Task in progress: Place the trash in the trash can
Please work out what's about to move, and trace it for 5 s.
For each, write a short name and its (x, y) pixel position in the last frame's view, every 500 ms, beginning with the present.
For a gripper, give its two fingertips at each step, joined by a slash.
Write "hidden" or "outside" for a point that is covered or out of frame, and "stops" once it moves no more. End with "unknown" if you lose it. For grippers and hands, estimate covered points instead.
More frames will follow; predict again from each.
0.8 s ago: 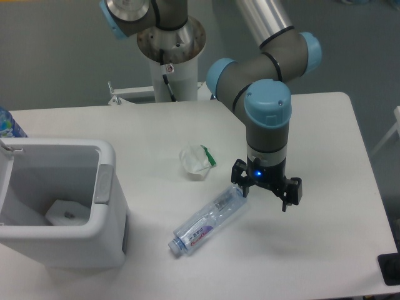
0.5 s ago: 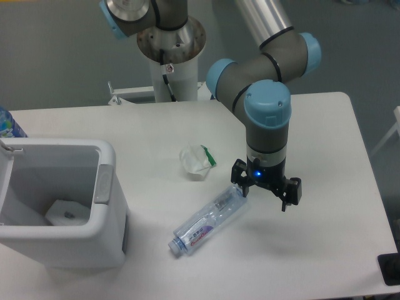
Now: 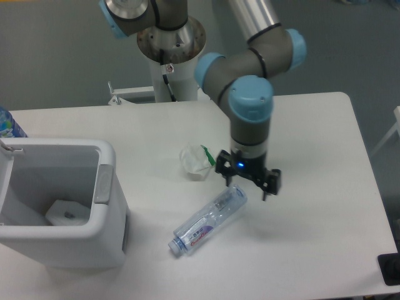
crumpled white and green wrapper: (198, 161) (198, 161) (198, 161) (198, 161) (199, 162) (205, 171) (211, 180) (194, 182) (151, 176) (78, 188) (76, 208)
gripper: (264, 196)/(231, 183) (214, 180)/(188, 161) (186, 166)/(163, 147) (187, 167)/(172, 155) (194, 164)/(183, 155) (200, 160)/(200, 160) (202, 171)/(202, 171) (206, 180)/(206, 180) (139, 165)/(139, 165) (57, 158)/(24, 136) (103, 174)/(54, 149)

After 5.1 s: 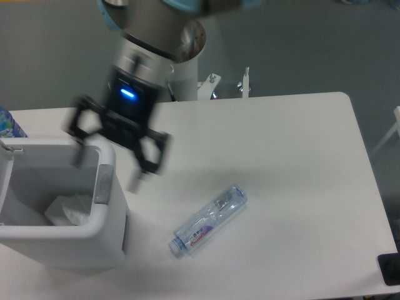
clear plastic bottle: (209, 220) (209, 220) (209, 220) (209, 220) (209, 220) (208, 221) (211, 222) (207, 227) (134, 208) (61, 190) (56, 195)
gripper: (130, 184)/(81, 162) (222, 232)/(178, 218) (224, 244)/(187, 231) (210, 247)/(180, 229) (205, 244)/(177, 225) (200, 244)/(180, 230) (197, 244)/(187, 237) (219, 255)/(205, 247) (193, 248)/(175, 239) (63, 206)/(43, 189) (7, 190)/outside

